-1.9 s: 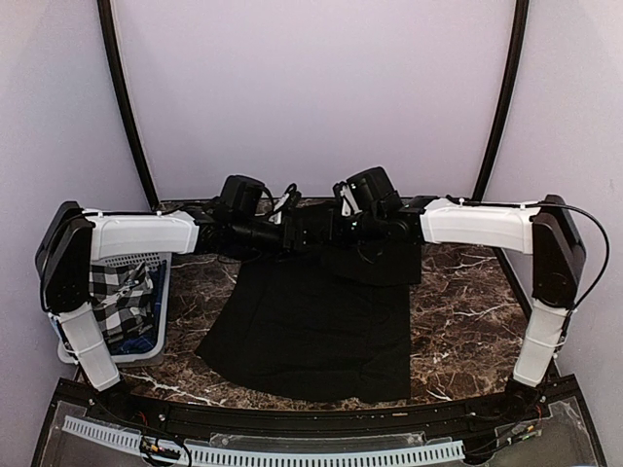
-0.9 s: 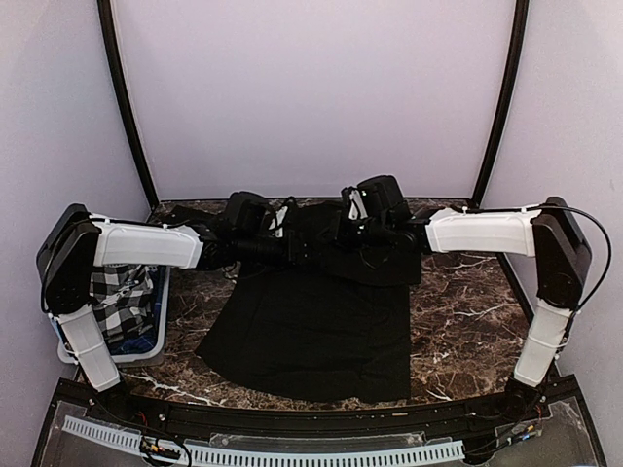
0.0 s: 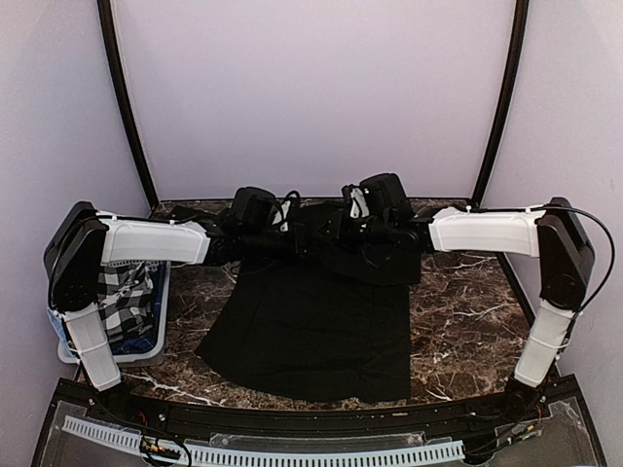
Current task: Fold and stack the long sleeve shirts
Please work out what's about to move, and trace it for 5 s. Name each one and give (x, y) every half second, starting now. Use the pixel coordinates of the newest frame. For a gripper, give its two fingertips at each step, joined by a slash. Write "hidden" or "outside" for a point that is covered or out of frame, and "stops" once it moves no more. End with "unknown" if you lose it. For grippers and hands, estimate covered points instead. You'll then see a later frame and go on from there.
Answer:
black long sleeve shirt: (311, 300) (311, 299) (310, 298) (310, 297) (314, 292) (317, 286) (317, 285) (315, 284) (315, 282) stops
robot's left gripper: (320, 251)/(321, 251) (296, 235)/(296, 235) (304, 216)/(305, 216) (310, 217)/(310, 217) (329, 217)/(329, 216) (323, 189)/(324, 189) (307, 177)/(307, 177) (301, 168)/(301, 168) (301, 159)/(301, 159) (302, 151)/(302, 150) (308, 147)/(309, 147)
robot's right gripper: (314, 235)/(324, 240) (368, 247)/(387, 257) (401, 256)/(417, 268) (397, 260)/(401, 263) (415, 234)/(415, 234) (415, 238)/(428, 245) (411, 297)/(425, 301) (421, 344)/(431, 347) (425, 368)/(434, 370) (440, 361)/(440, 361) (441, 337)/(441, 337)

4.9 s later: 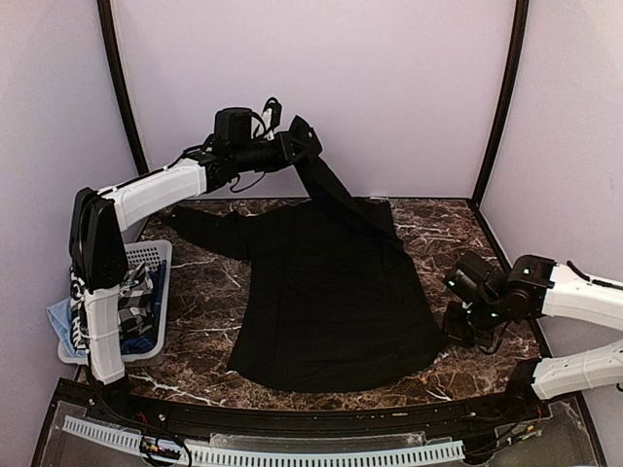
black long sleeve shirt: (321, 280) (311, 281) (306, 280) (306, 280) (306, 282) (306, 286) stops
robot's left gripper: (309, 149)/(309, 149) (283, 140)/(283, 140) (265, 139)/(265, 139) (265, 139)/(265, 139) (263, 140)/(263, 140) (261, 188)/(261, 188) (254, 200)/(255, 200) (248, 214)/(248, 214) (242, 213)/(242, 213) (240, 221)/(240, 221) (272, 200)/(272, 200)
robot's right gripper: (447, 339)/(447, 339) (384, 347)/(384, 347) (357, 351)/(357, 351) (353, 355)/(353, 355) (353, 365)/(353, 365) (345, 317)/(366, 319) (376, 242)/(383, 245) (361, 229)/(366, 232) (352, 214)/(355, 216) (350, 219)/(354, 221) (355, 210)/(363, 215)

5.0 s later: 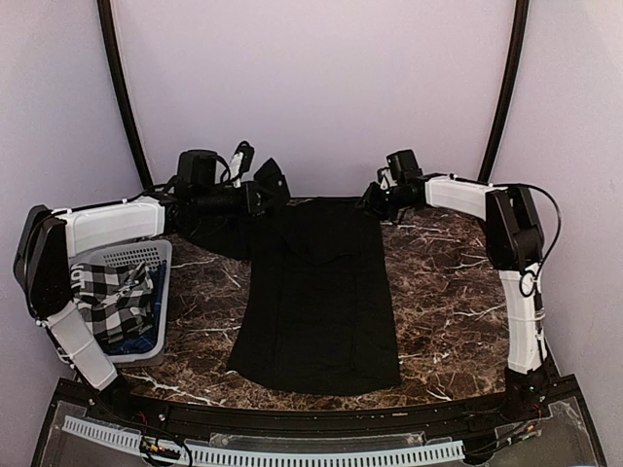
robot's left gripper: (277, 199)/(277, 199) (337, 258)/(338, 258) (352, 299)/(352, 299) (361, 321)/(362, 321) (361, 322)/(367, 327) (362, 323)/(370, 331) (354, 313)/(363, 318) (355, 297)/(365, 298) (354, 289)/(365, 288) (355, 293)/(366, 292) (303, 270)/(317, 268)
robot's right gripper: (357, 206)/(365, 211) (400, 186)/(409, 193) (422, 196)/(432, 202) (414, 221)/(425, 226) (414, 229)/(425, 234) (397, 279)/(411, 281) (386, 320)/(406, 324) (370, 321)/(387, 326) (344, 322)/(360, 325) (364, 315)/(384, 319) (357, 329)/(364, 330)

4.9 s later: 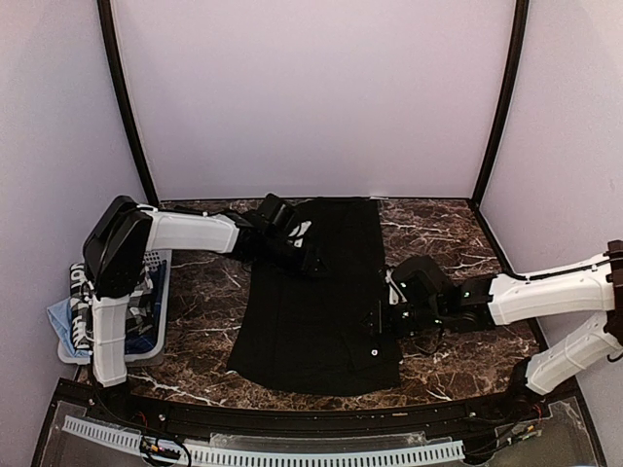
black long sleeve shirt: (309, 292) (309, 292) (322, 296) (329, 301) (335, 306) (341, 307) (348, 304) (352, 302) stops
robot's left gripper: (315, 275)/(329, 274) (265, 274)/(280, 271) (266, 295)/(282, 293) (273, 280)/(290, 278) (223, 219)/(241, 214) (202, 205)/(219, 199) (200, 206)/(216, 201) (189, 214)/(206, 208) (176, 230)/(197, 223) (190, 225)/(192, 224) (211, 190)/(212, 190)
robot's right gripper: (358, 324)/(366, 325) (360, 347)/(364, 348) (390, 342)/(393, 344) (411, 340)/(417, 344) (362, 257)/(367, 260) (355, 246)/(358, 248) (383, 248)/(385, 250) (380, 247)/(387, 251) (360, 213)/(379, 219) (372, 207)/(391, 213) (375, 215)/(395, 221)

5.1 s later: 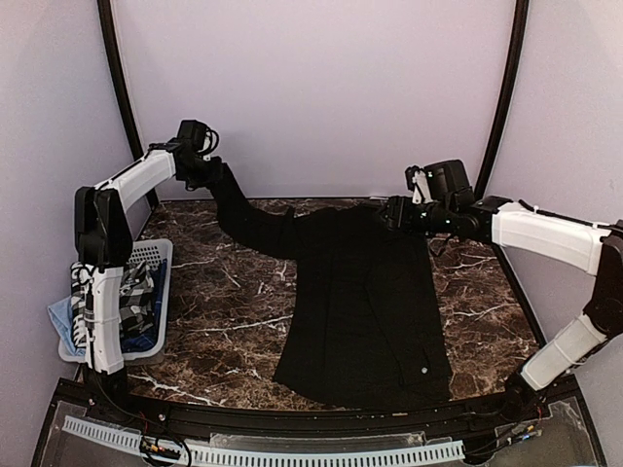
black long sleeve shirt: (353, 301) (360, 306) (361, 308) (361, 308) (362, 308) (362, 308) (361, 307) (361, 307) (354, 304) (338, 296) (341, 297)
robot's left gripper: (217, 180)/(218, 180) (274, 212)/(275, 212) (304, 244)/(305, 244) (314, 248)/(315, 248) (310, 252)/(318, 254) (279, 277)/(292, 278) (256, 349)/(269, 351) (269, 371)/(280, 374) (273, 367)/(274, 367) (247, 350)/(247, 350) (261, 337)/(261, 337)
robot's right gripper: (375, 216)/(395, 222) (361, 221)/(381, 226) (311, 234)/(330, 240) (309, 234)/(326, 242) (319, 238)/(319, 238) (325, 236)/(325, 236) (336, 254)/(336, 254) (336, 269)/(336, 269) (327, 269)/(327, 269) (312, 261)/(312, 261) (313, 220)/(313, 220)

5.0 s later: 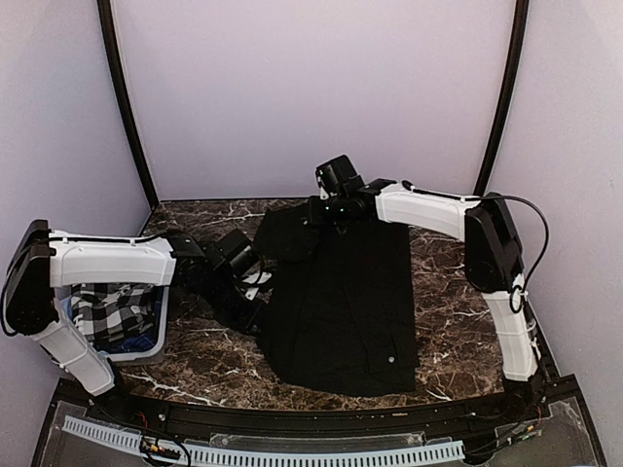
black long sleeve shirt: (341, 297) (344, 291) (344, 290) (344, 287) (345, 284) (347, 279) (354, 274) (362, 275) (364, 278) (362, 286) (359, 299)
robot's left gripper: (264, 335)/(264, 335) (286, 333)/(287, 333) (241, 348)/(252, 351) (242, 348)/(254, 352) (253, 351)/(254, 351) (261, 328)/(261, 328) (296, 327)/(296, 327) (322, 340)/(322, 341) (327, 343)/(327, 343) (331, 352)/(332, 353) (329, 345)/(343, 355)
robot's right gripper: (315, 216)/(315, 216) (358, 158)/(358, 158) (363, 163)/(363, 163) (365, 152)/(365, 152) (365, 145)/(365, 145) (371, 124)/(371, 124) (387, 127)/(387, 127) (416, 126)/(416, 126) (417, 129)/(417, 129) (406, 151)/(406, 151) (380, 190)/(380, 190)

